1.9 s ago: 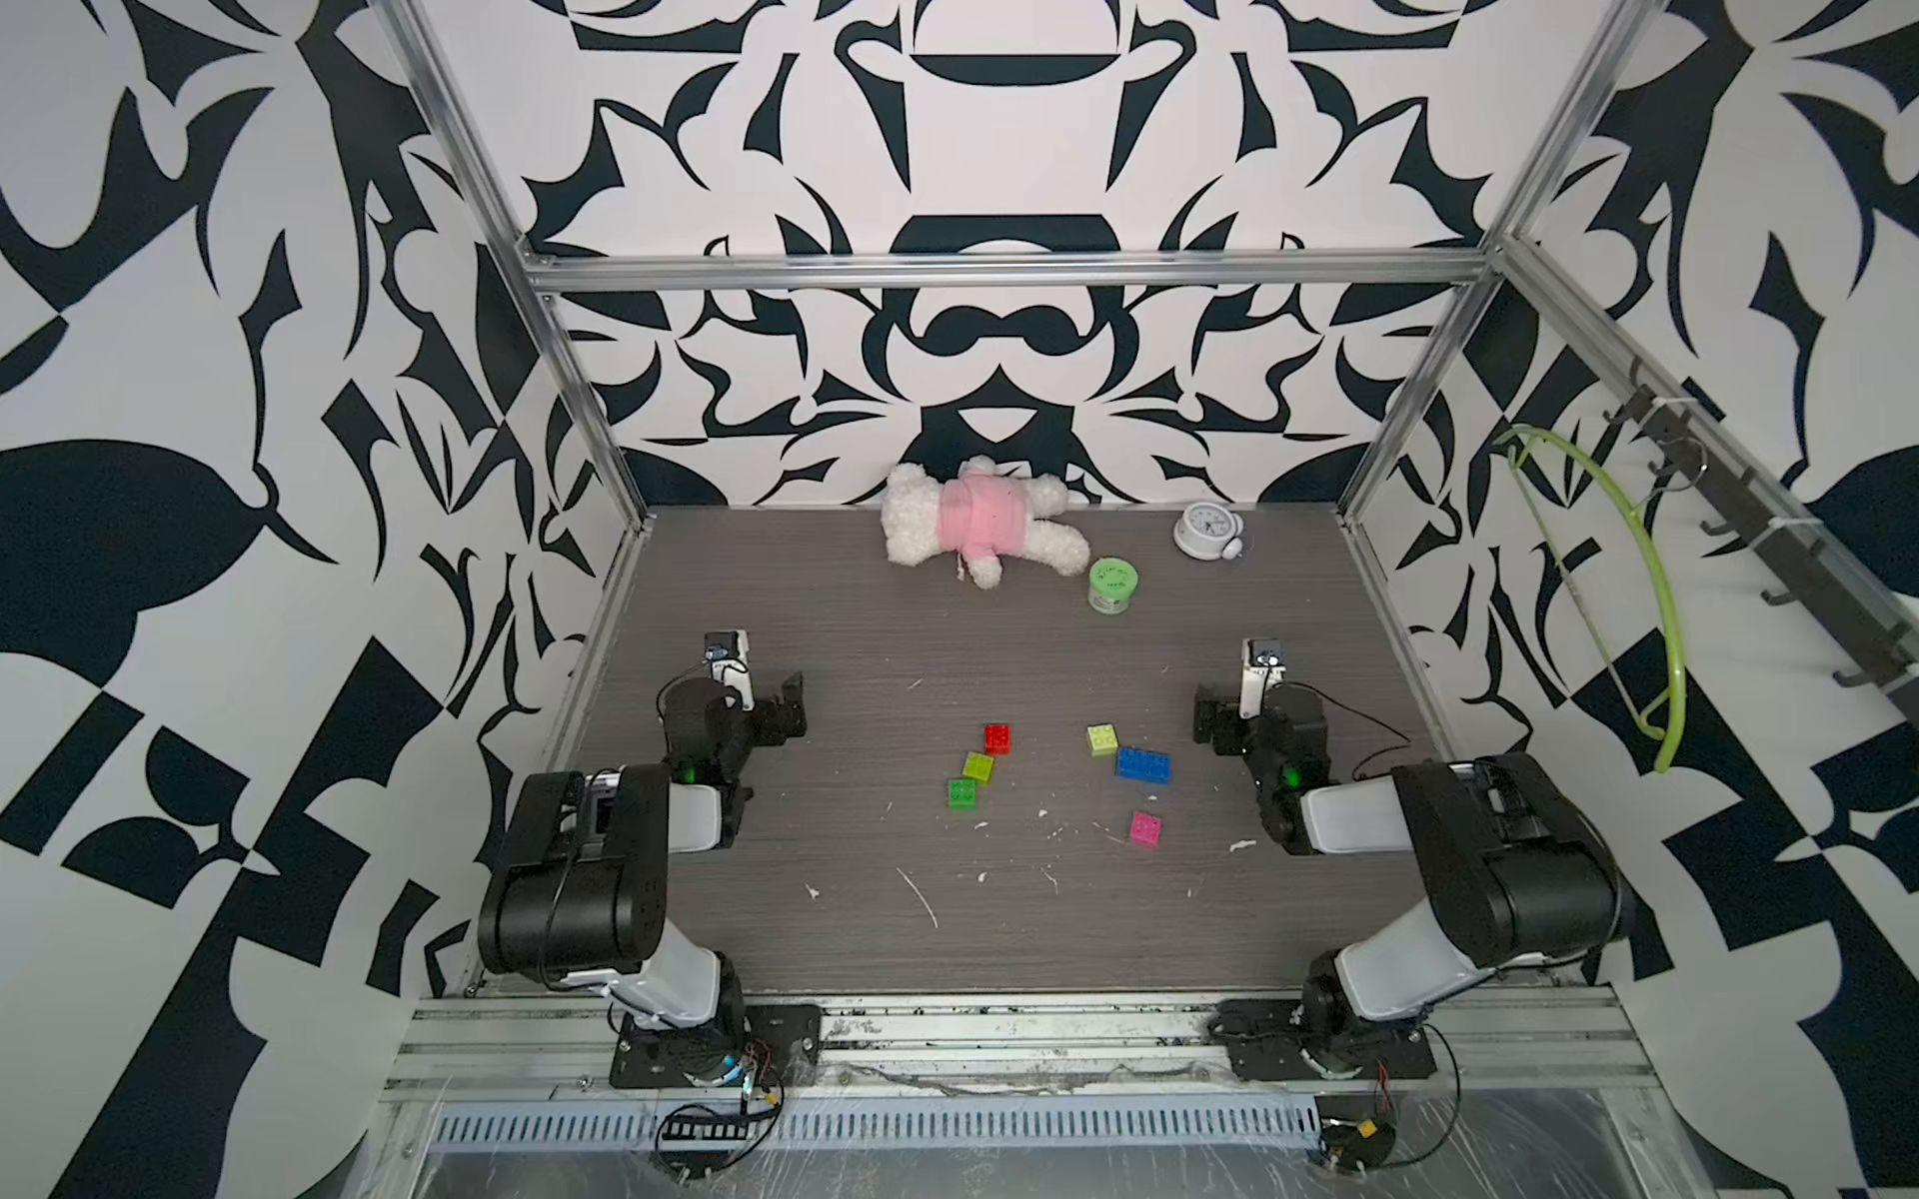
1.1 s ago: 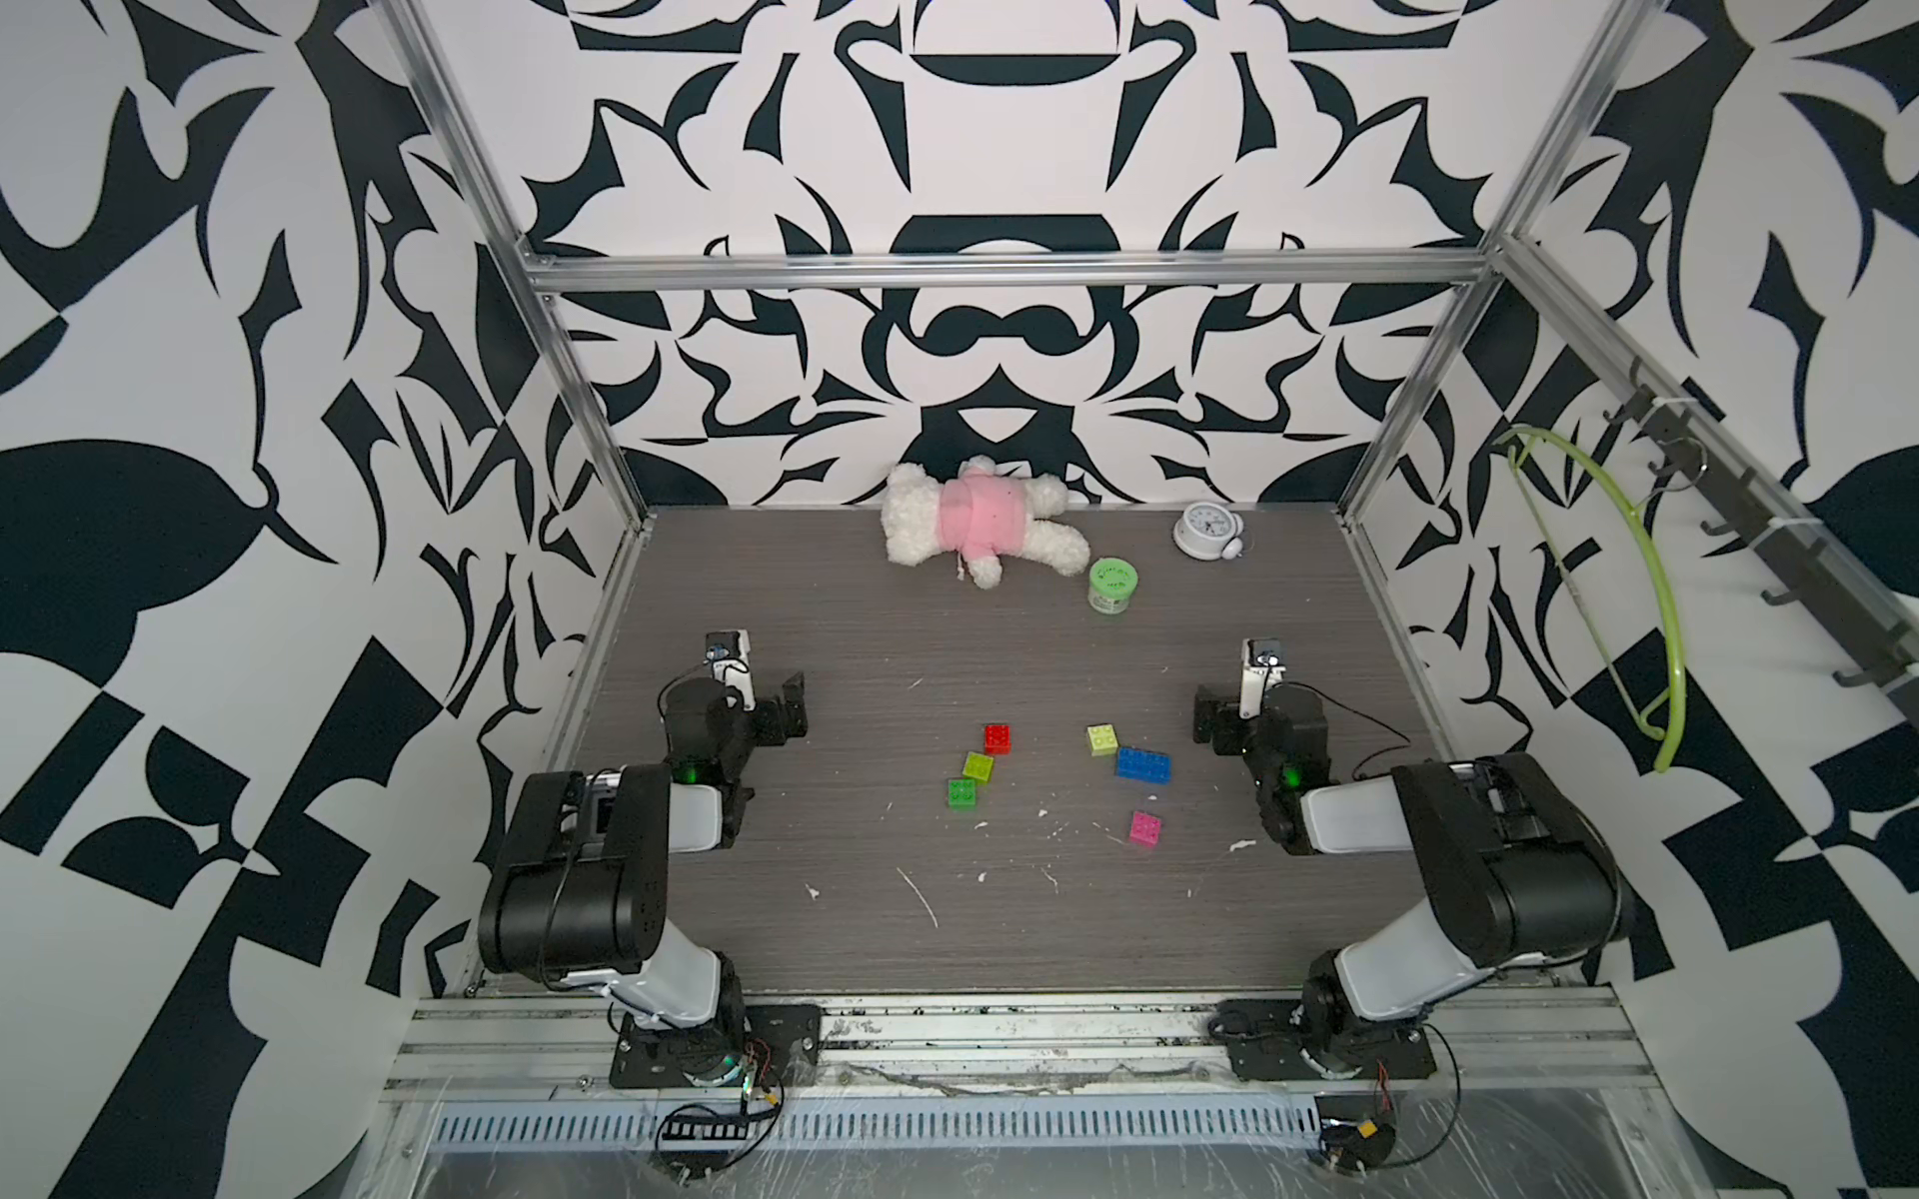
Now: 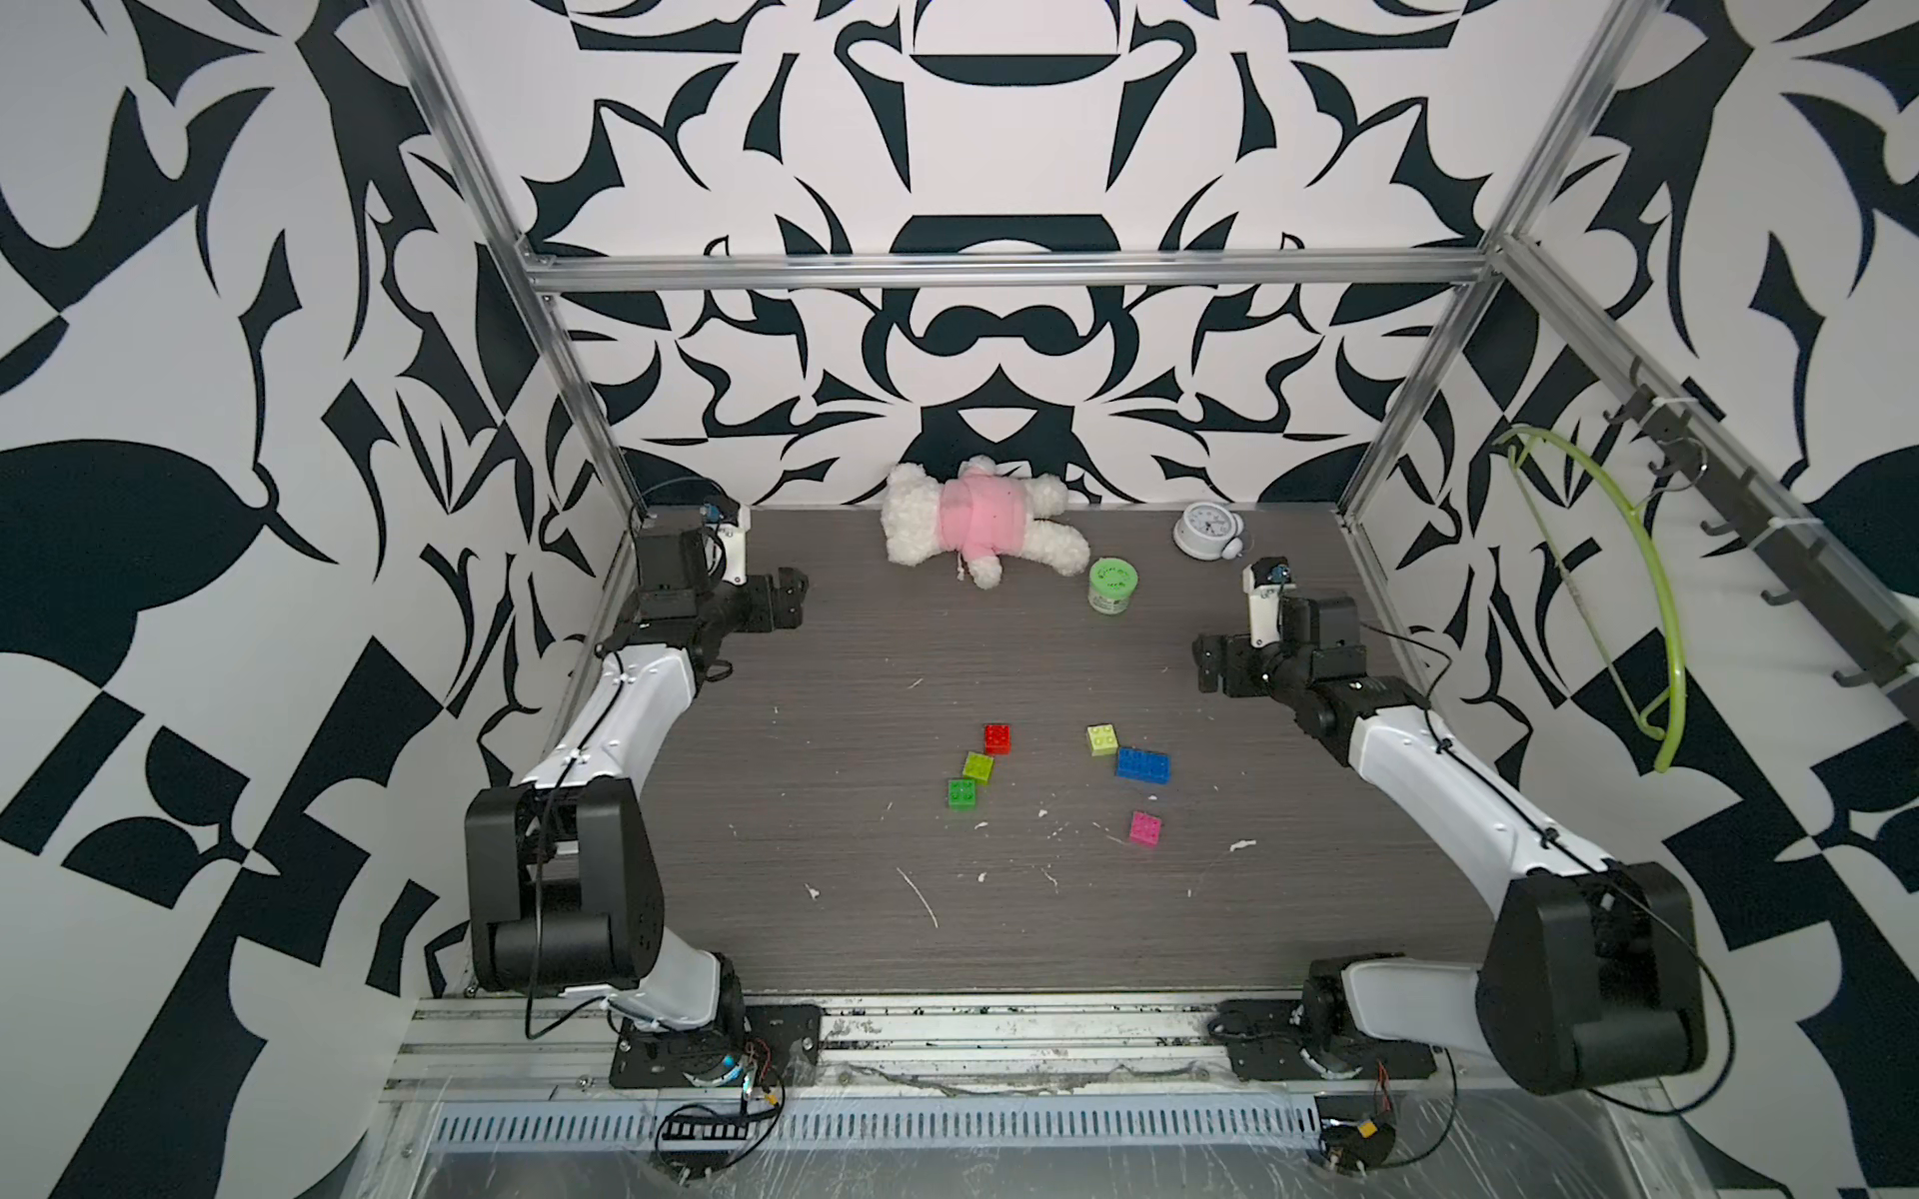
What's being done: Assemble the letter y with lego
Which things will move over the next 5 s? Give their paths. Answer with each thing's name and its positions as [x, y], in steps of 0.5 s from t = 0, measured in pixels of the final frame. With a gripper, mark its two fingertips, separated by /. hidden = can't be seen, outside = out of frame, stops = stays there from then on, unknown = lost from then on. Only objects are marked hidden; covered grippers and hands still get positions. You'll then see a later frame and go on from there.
red lego brick: [996, 737] [996, 737] [996, 737] [996, 737] [996, 737] [1000, 737] [982, 718] [969, 704] hidden [969, 704] hidden
left gripper: [798, 617]/[801, 576] [825, 656]/[834, 626] [805, 681]/[814, 651] stops
right gripper: [1202, 686]/[1199, 644] [1118, 728]/[1109, 692] [1046, 738]/[1042, 707] [988, 736]/[1019, 727] [980, 739]/[1014, 736] [985, 738]/[1015, 735] [967, 719]/[999, 716] [952, 711]/[988, 708] [954, 735]/[995, 732] [958, 757]/[1000, 754] [963, 764]/[1002, 761]

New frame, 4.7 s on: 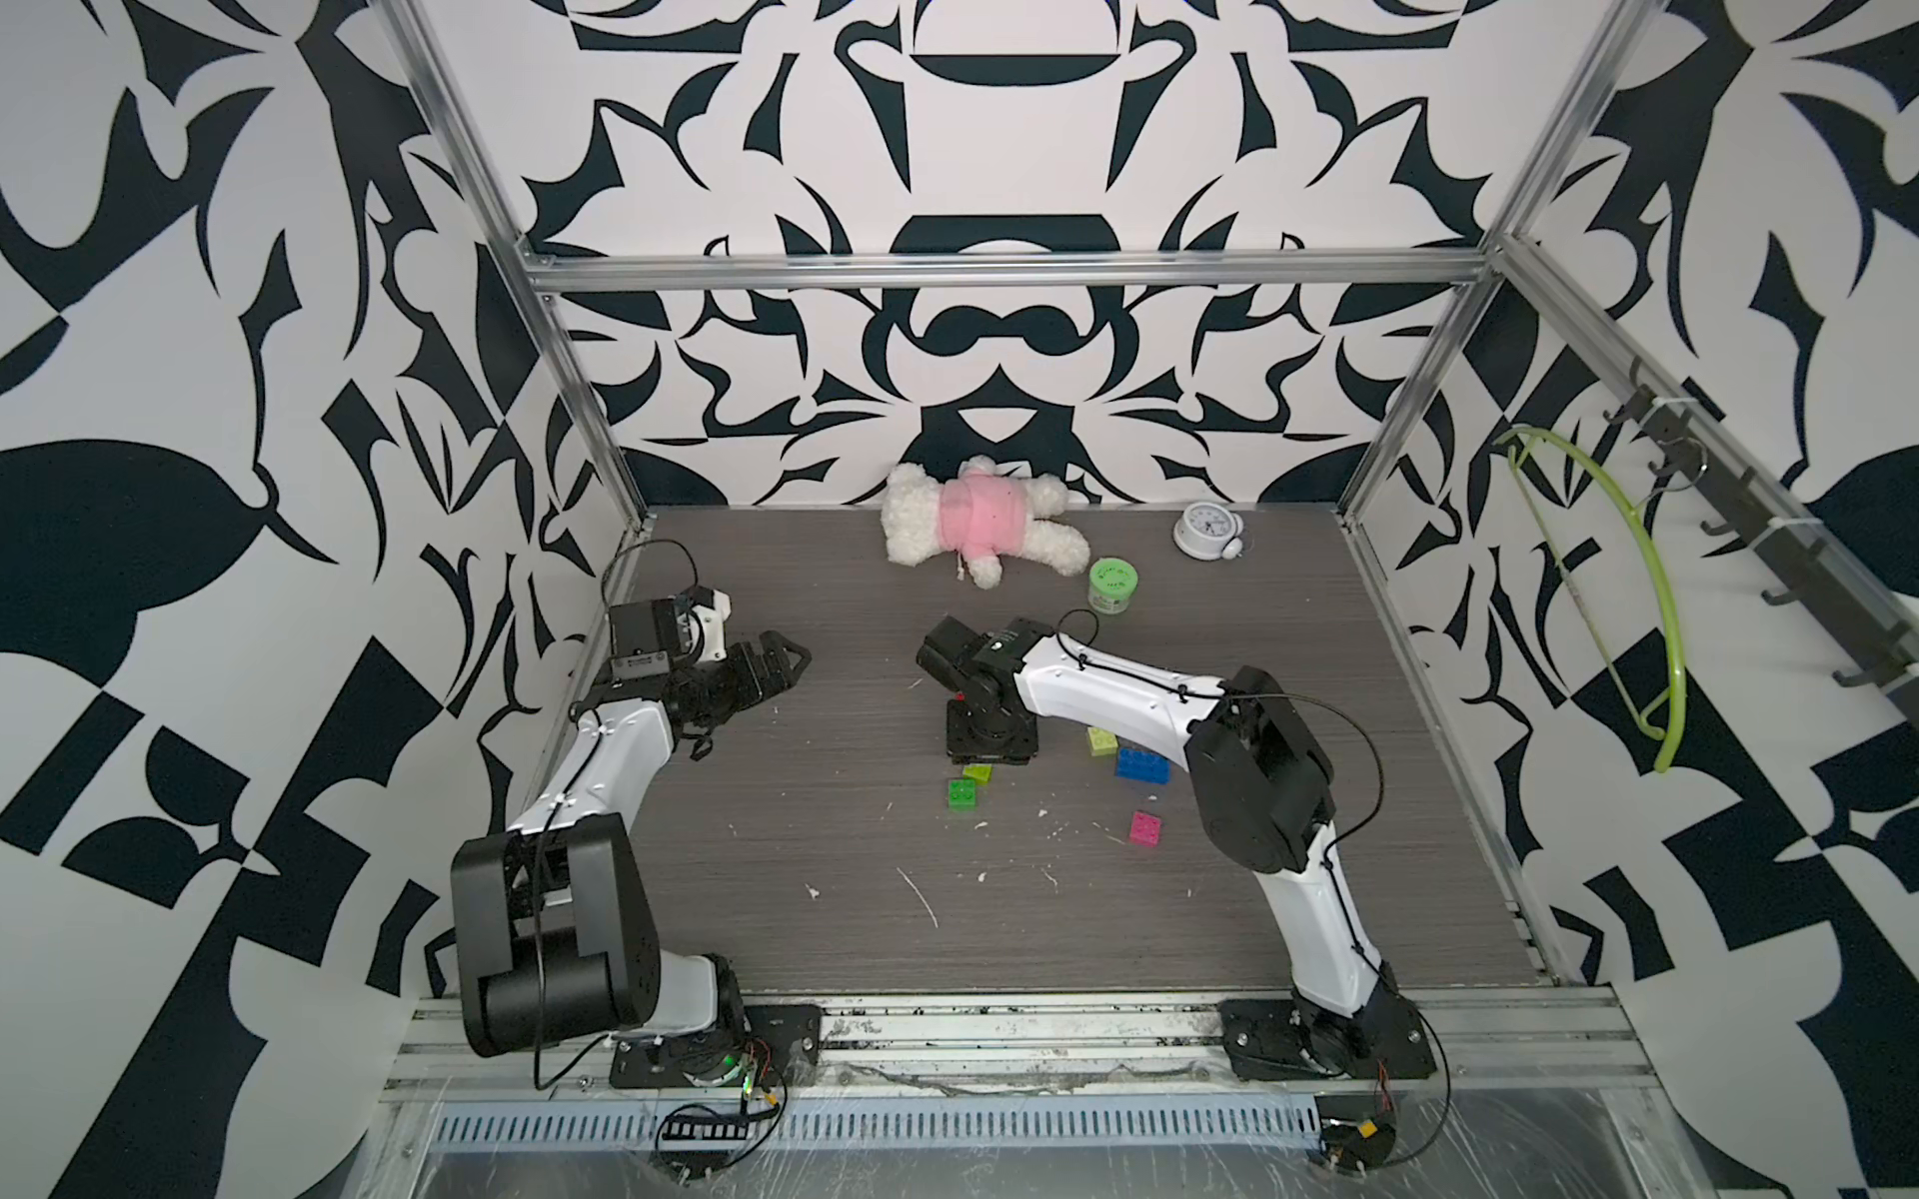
left gripper: [795, 680]/[807, 650] [798, 682]/[810, 654] [804, 690]/[818, 662] [821, 723]/[844, 688] [831, 743]/[860, 704] stops

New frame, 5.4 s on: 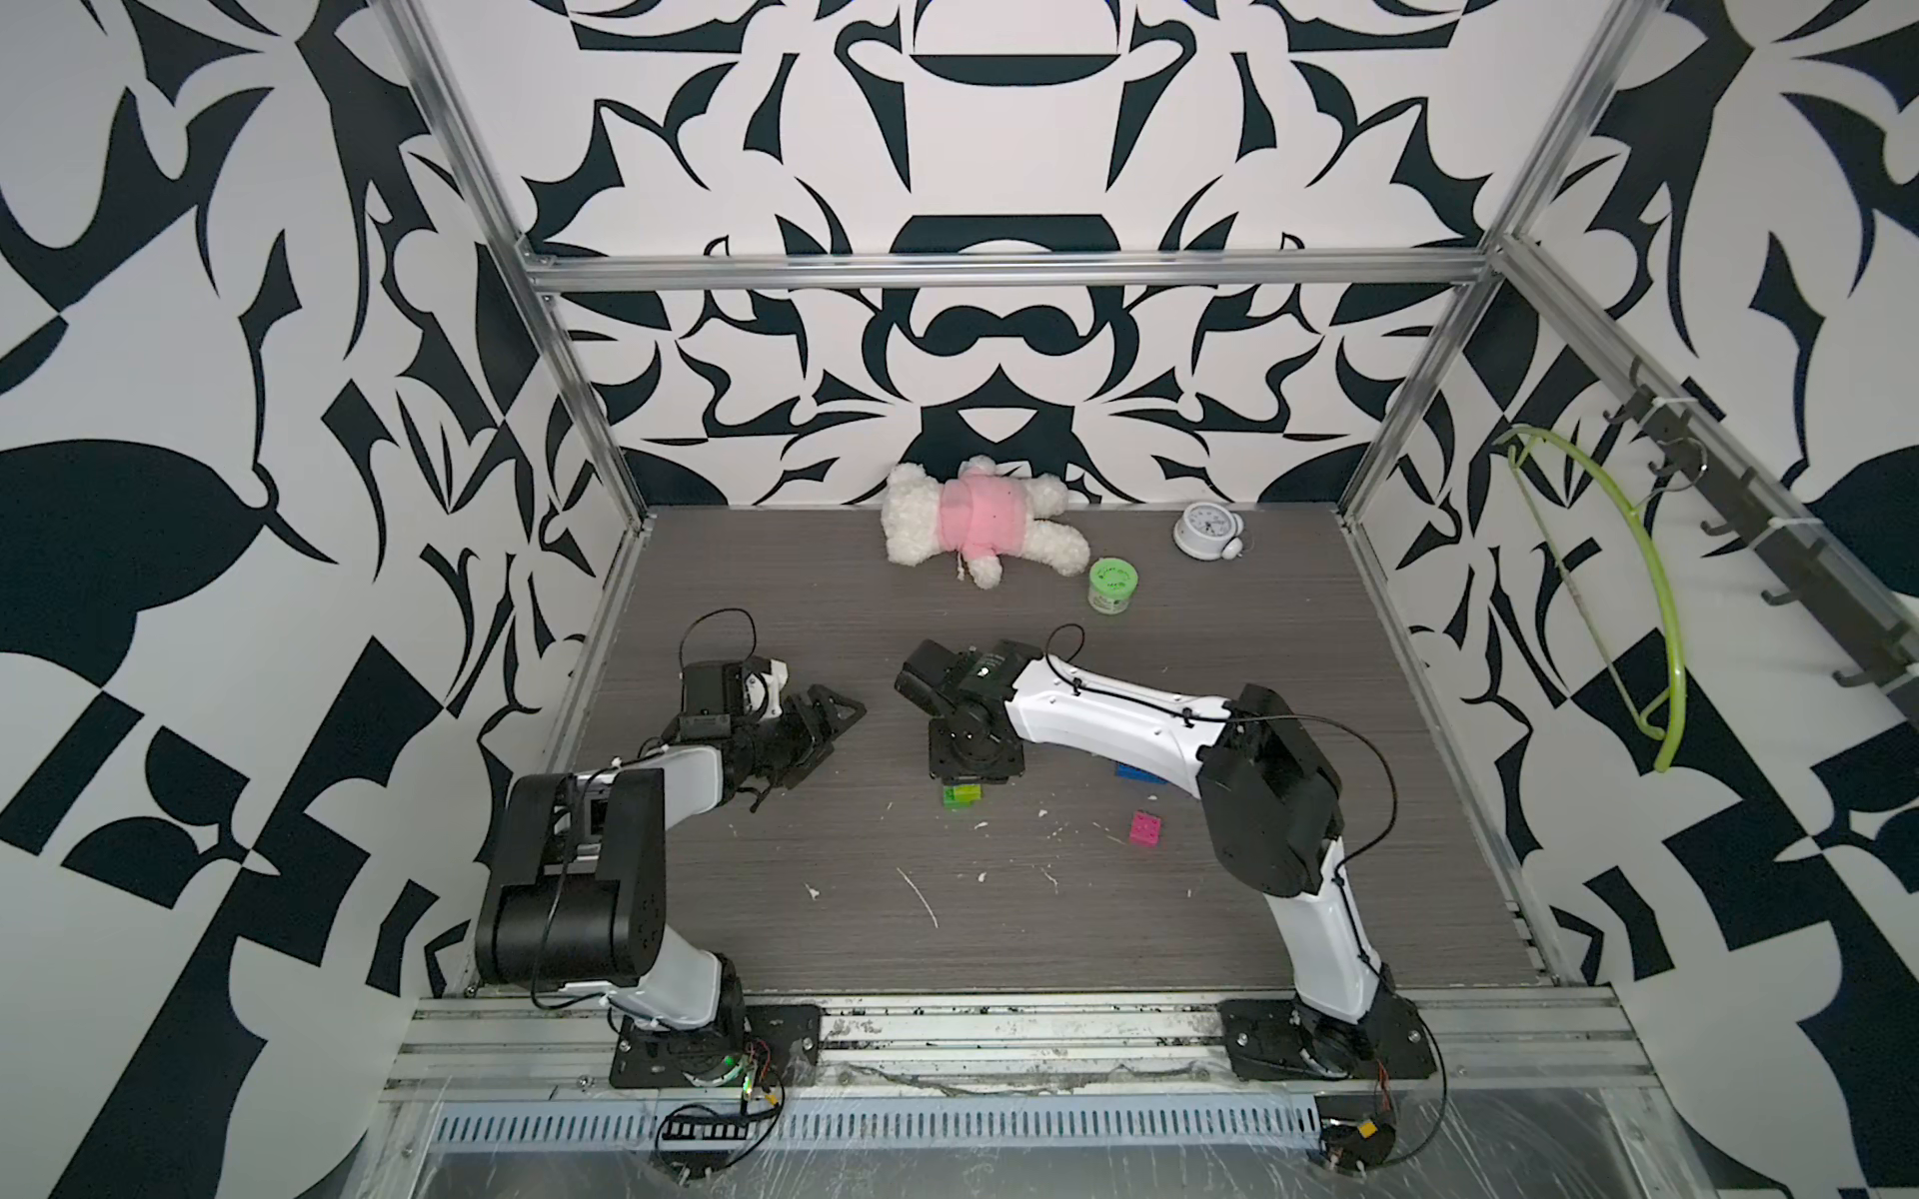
left gripper: [834, 746]/[867, 710] [834, 746]/[867, 710] [832, 748]/[865, 712] [831, 749]/[864, 713] [831, 749]/[864, 713] [831, 749]/[864, 713] [829, 733]/[858, 699] [822, 705]/[841, 675] stops

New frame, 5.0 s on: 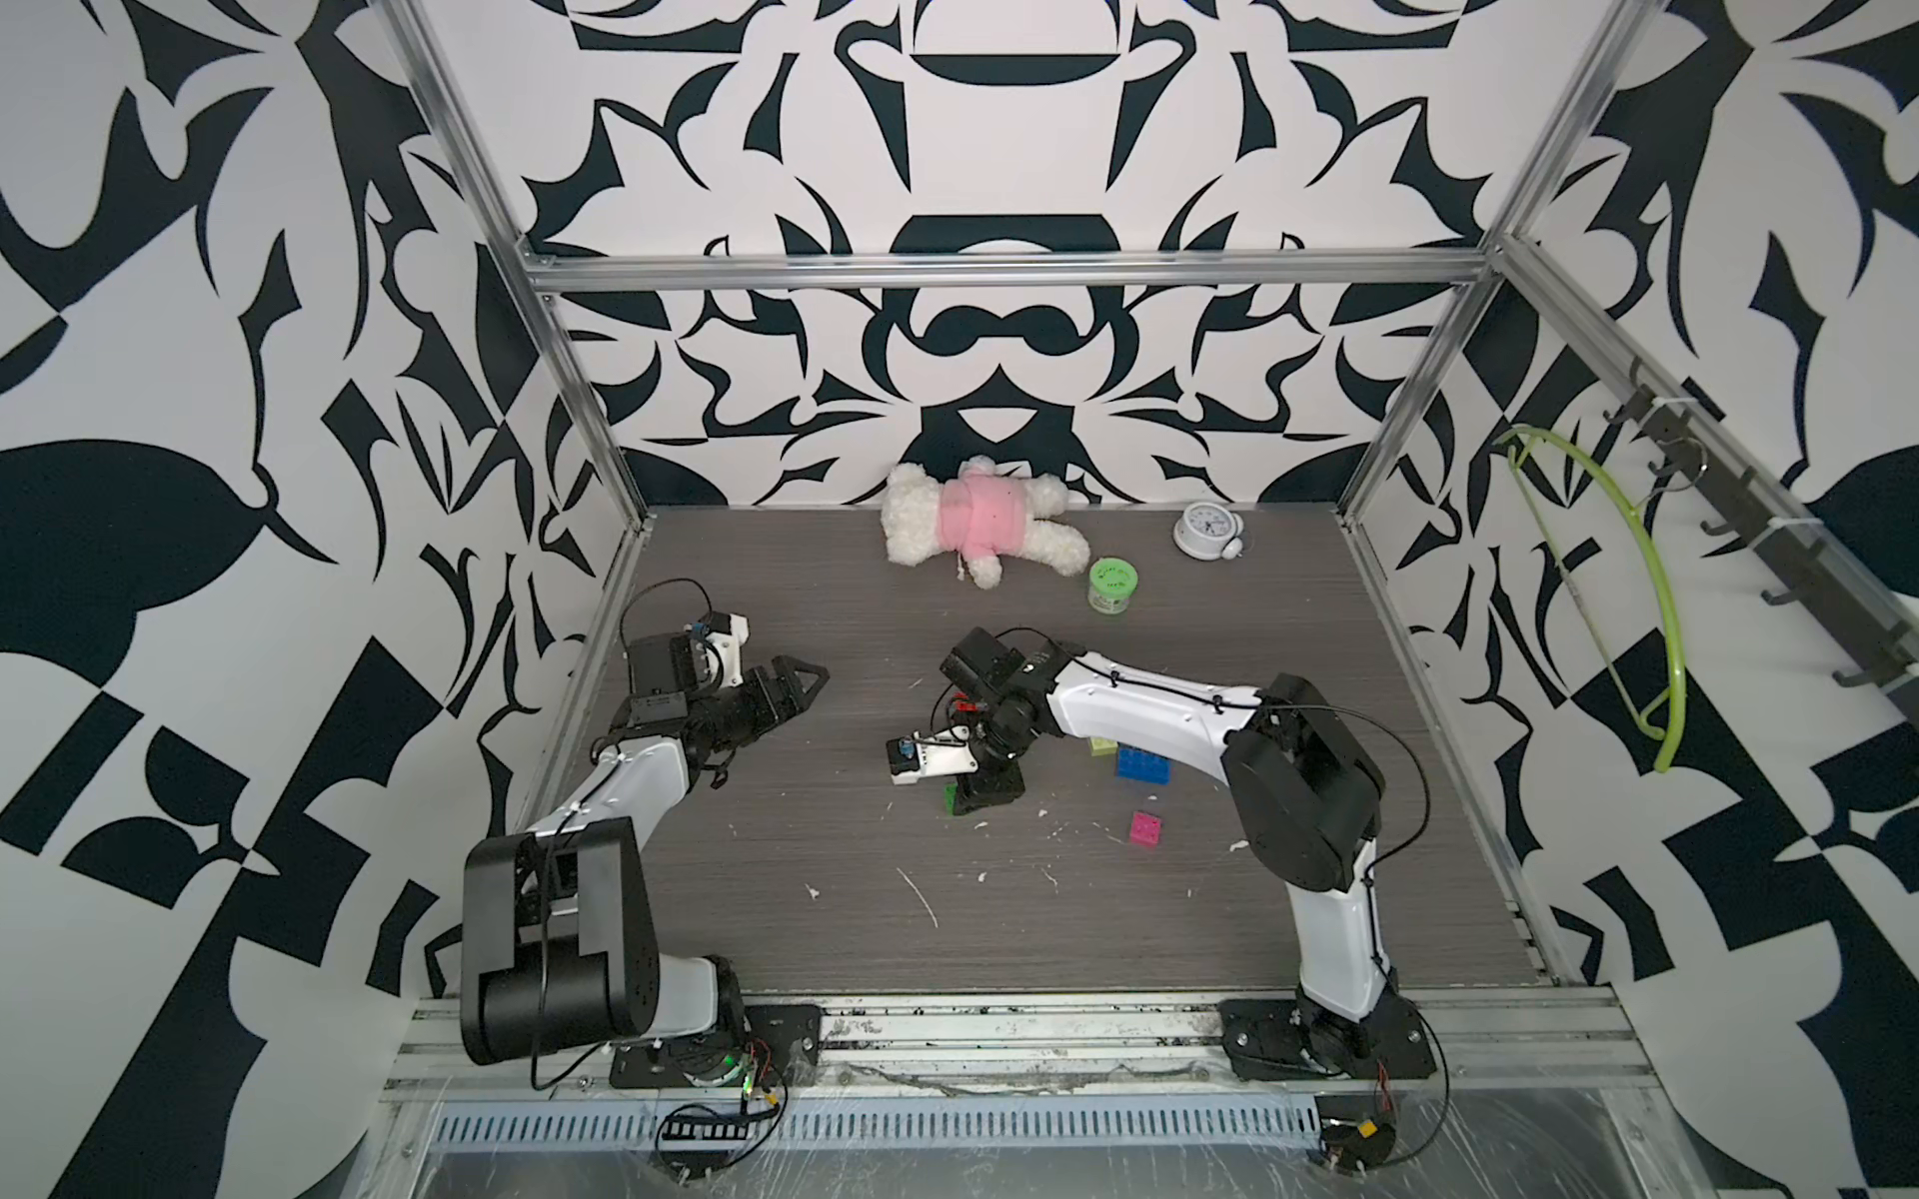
red lego brick: [969, 704] [969, 704] [969, 704] [969, 704] [969, 704] [969, 704] [973, 709] [977, 734] stops
lime green lego brick: hidden hidden [971, 788] [971, 788] [974, 776] [1050, 743] hidden hidden hidden hidden hidden
dark green lego brick: [959, 797] [959, 797] [959, 797] [959, 794] [959, 779] [1037, 746] [1042, 751] [1043, 752] [1024, 750] [998, 737] [990, 734]
left gripper: [810, 701]/[828, 671] [810, 701]/[828, 671] [810, 701]/[828, 671] [810, 701]/[828, 671] [836, 671]/[858, 641] [969, 650]/[987, 635] [993, 698]/[1014, 678] [996, 723]/[1014, 707] [942, 696]/[970, 674] [930, 740]/[952, 713] [937, 750]/[955, 728]
right gripper: [963, 809]/[978, 782] [963, 812]/[978, 785] [959, 806]/[978, 782] [959, 803]/[978, 779] [965, 788]/[980, 767] [1050, 761]/[1059, 734] [1054, 766]/[1063, 739] [1055, 767]/[1064, 740] [1036, 762]/[1045, 738] [1010, 749]/[1012, 725] [1004, 742]/[1000, 720]

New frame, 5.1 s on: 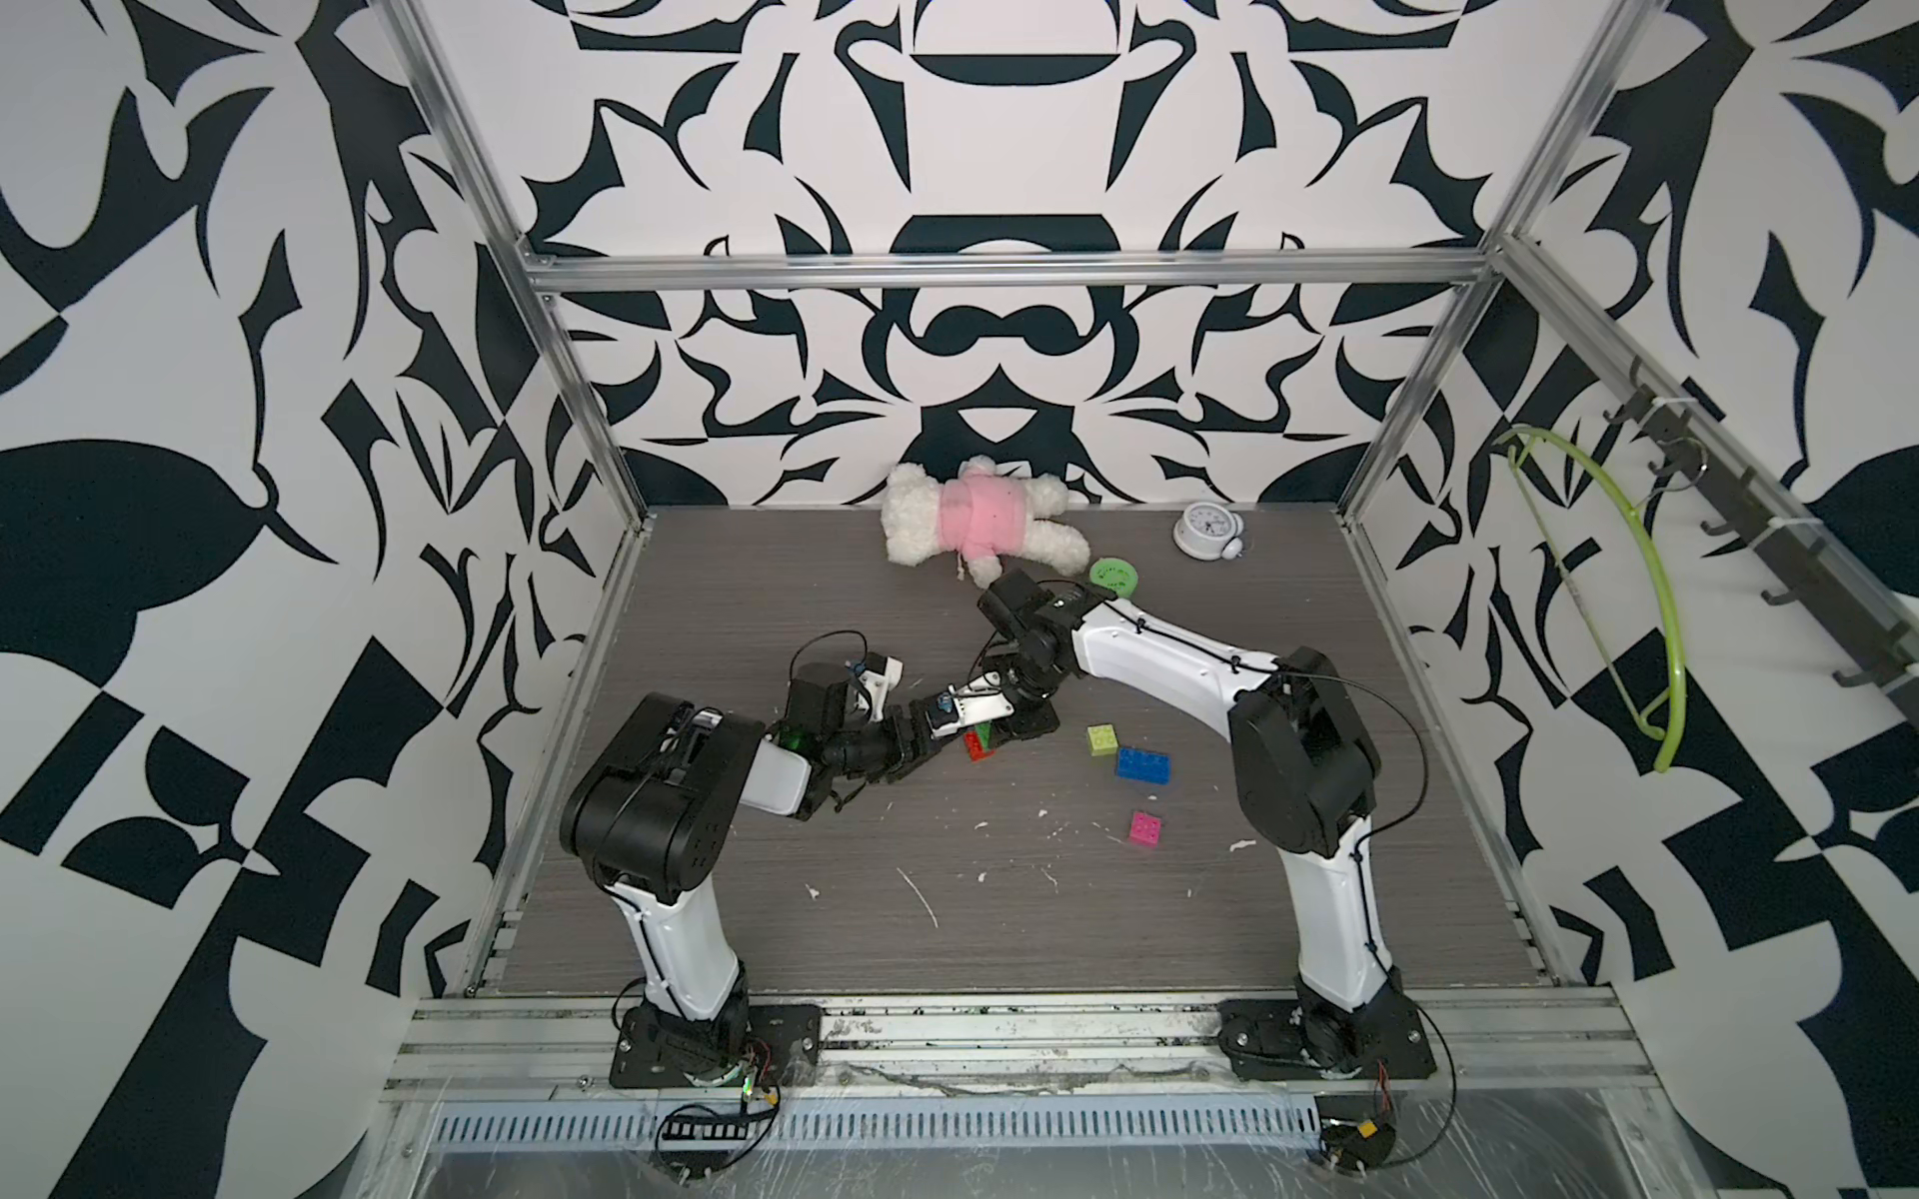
right gripper: [1004, 740]/[998, 719] [1004, 740]/[998, 719] [1004, 740]/[998, 719] [1004, 746]/[998, 724] [1011, 745]/[1007, 722] [1027, 738]/[1029, 717] [1033, 754]/[1036, 733] [1023, 754]/[1024, 732] [1002, 753]/[1003, 729] [994, 760]/[991, 736] [991, 761]/[988, 737]

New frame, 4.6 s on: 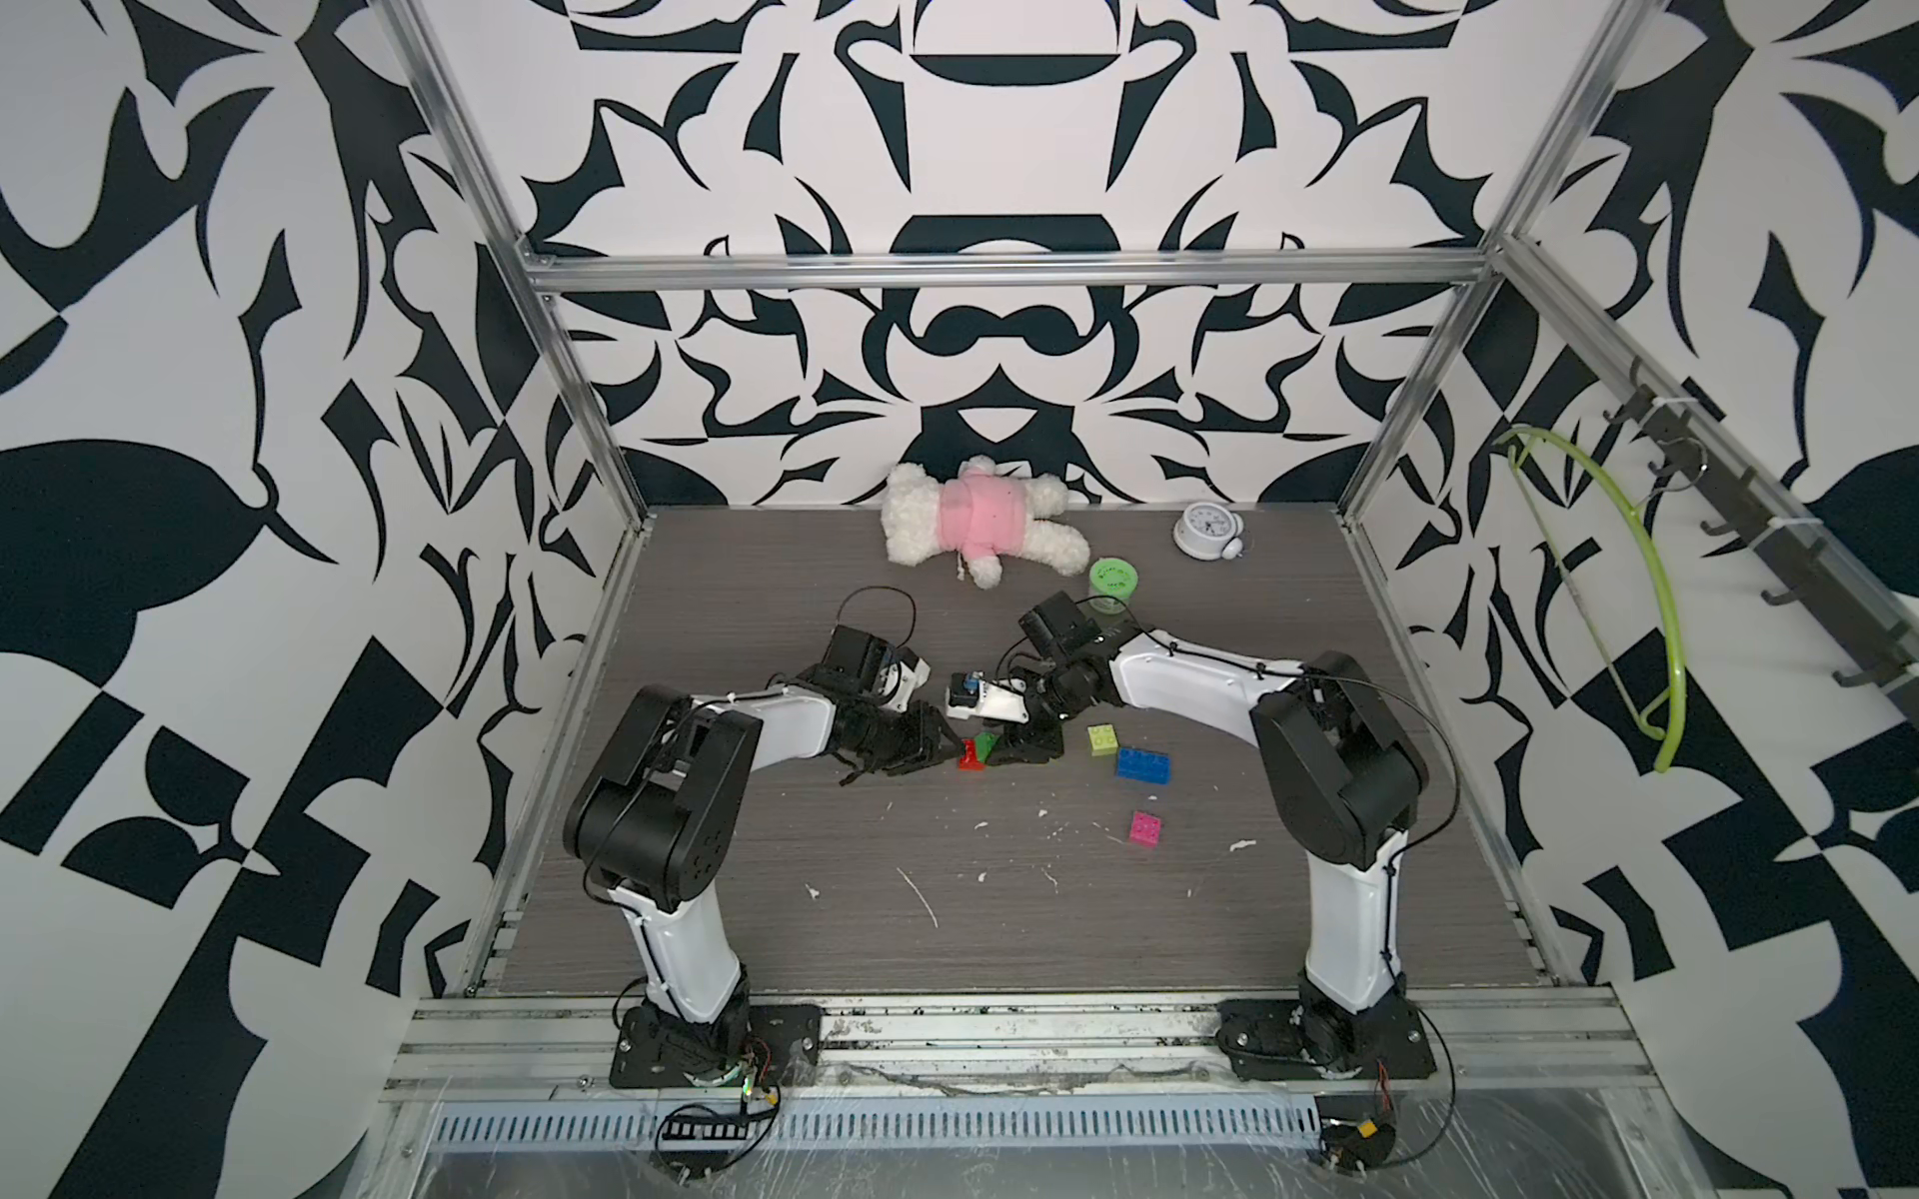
left gripper: [941, 764]/[965, 746] [944, 762]/[964, 744] [947, 759]/[963, 741] [910, 748]/[929, 724] [880, 739]/[901, 713] [872, 737]/[893, 713] stops

